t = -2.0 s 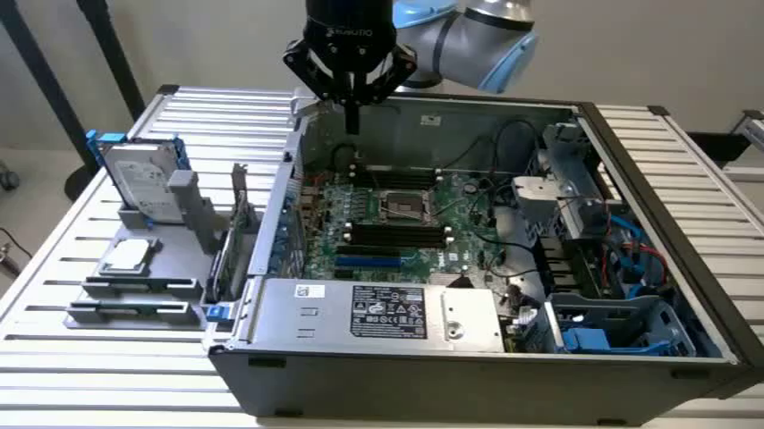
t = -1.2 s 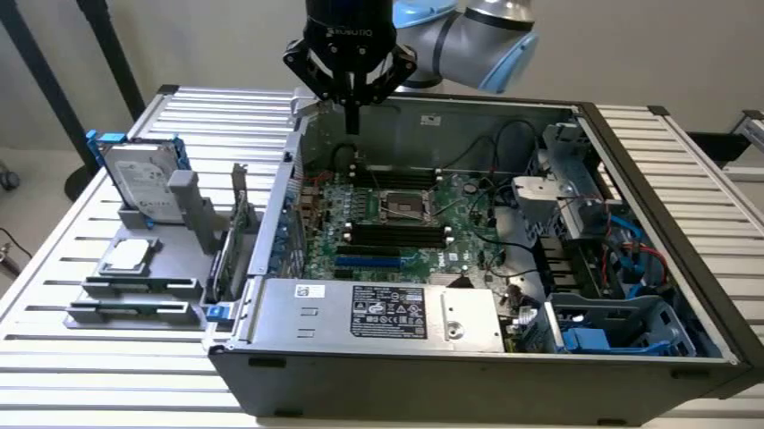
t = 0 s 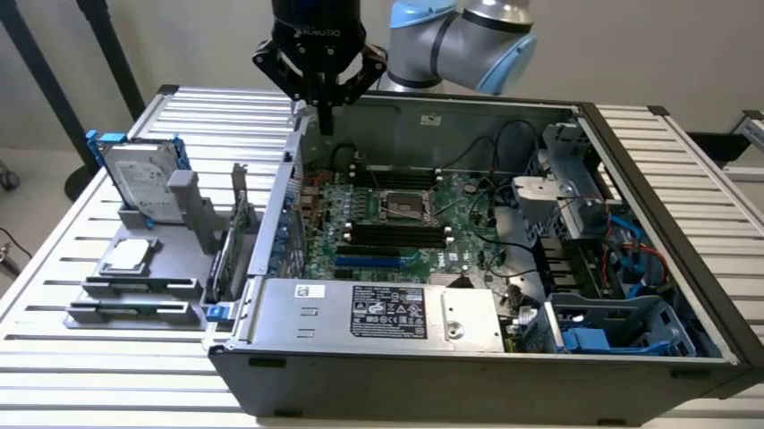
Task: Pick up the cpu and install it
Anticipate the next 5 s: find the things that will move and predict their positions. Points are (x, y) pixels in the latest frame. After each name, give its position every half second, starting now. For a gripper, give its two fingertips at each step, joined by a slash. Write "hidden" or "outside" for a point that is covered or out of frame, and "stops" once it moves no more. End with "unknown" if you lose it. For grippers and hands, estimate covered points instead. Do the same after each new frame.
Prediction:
gripper: (331, 133)/(330, 133) (310, 134)/(310, 134) (290, 134)/(289, 134) (270, 135)/(269, 135) (249, 136)/(249, 135) (229, 136)/(229, 136) (208, 136)/(208, 136) (188, 137)/(188, 137) (167, 137)/(167, 137) (148, 140)/(148, 140) (130, 145)/(130, 145)

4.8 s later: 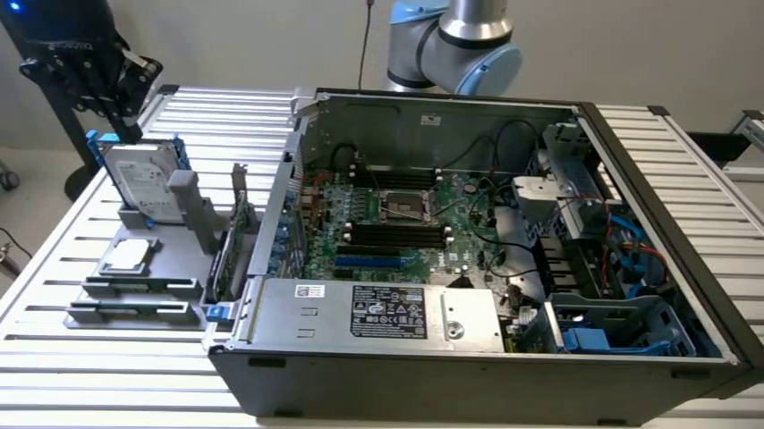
gripper: (137, 142)/(137, 142) (120, 148)/(119, 148) (103, 154)/(102, 154) (89, 158)/(89, 158) (89, 158)/(88, 158) (89, 158)/(88, 158) (89, 158)/(88, 158) (96, 158)/(81, 157) (105, 160)/(73, 158) (111, 165)/(74, 163) (115, 170)/(77, 170)

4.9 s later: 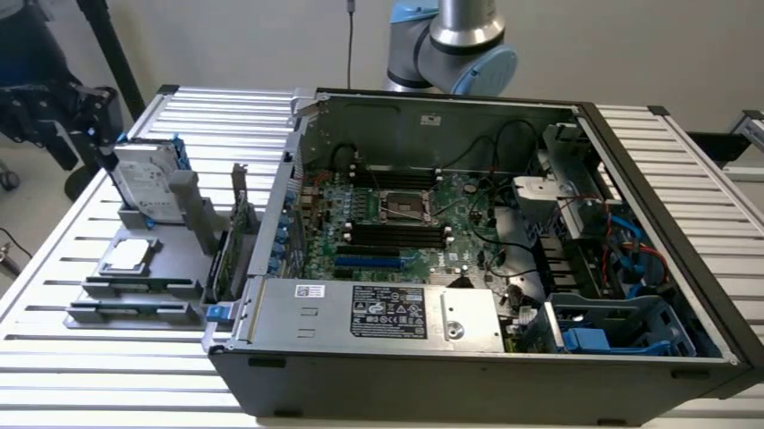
gripper: (114, 169)/(76, 169) (118, 174)/(79, 175) (121, 179)/(82, 181) (125, 184)/(85, 187) (130, 189)/(87, 191) (134, 194)/(91, 197) (136, 200)/(93, 202) (138, 207)/(95, 209) (139, 213)/(96, 215) (140, 219)/(98, 220) (140, 225)/(99, 226)

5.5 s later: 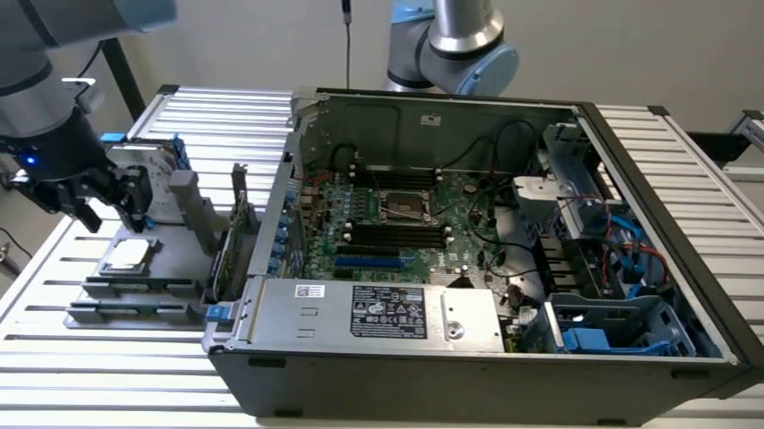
gripper: (142, 231)/(101, 232) (143, 237)/(103, 237) (146, 242)/(106, 242) (147, 246)/(108, 246) (146, 249)/(107, 249) (146, 250)/(106, 249) (147, 251)/(108, 251) (148, 253)/(109, 252) stops

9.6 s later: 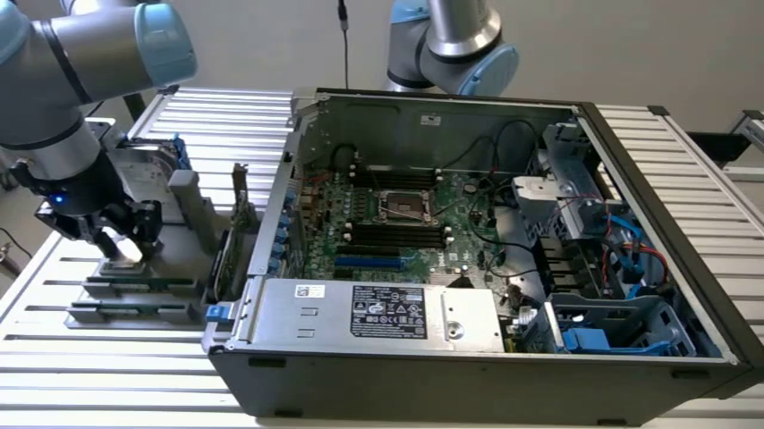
silver square CPU: (128, 253) (122, 244) (117, 236) (111, 226) (106, 214) (101, 202) (95, 189) (106, 178) (116, 167) (129, 162) (144, 159)
gripper: (149, 256)/(115, 256) (145, 251)/(111, 250) (139, 241)/(104, 241) (132, 230)/(96, 230) (127, 218)/(89, 218) (123, 206)/(84, 205) (123, 193)/(82, 192) (130, 179)/(88, 177) (144, 170)/(102, 168) (158, 165)/(115, 164) (172, 163)/(129, 162)

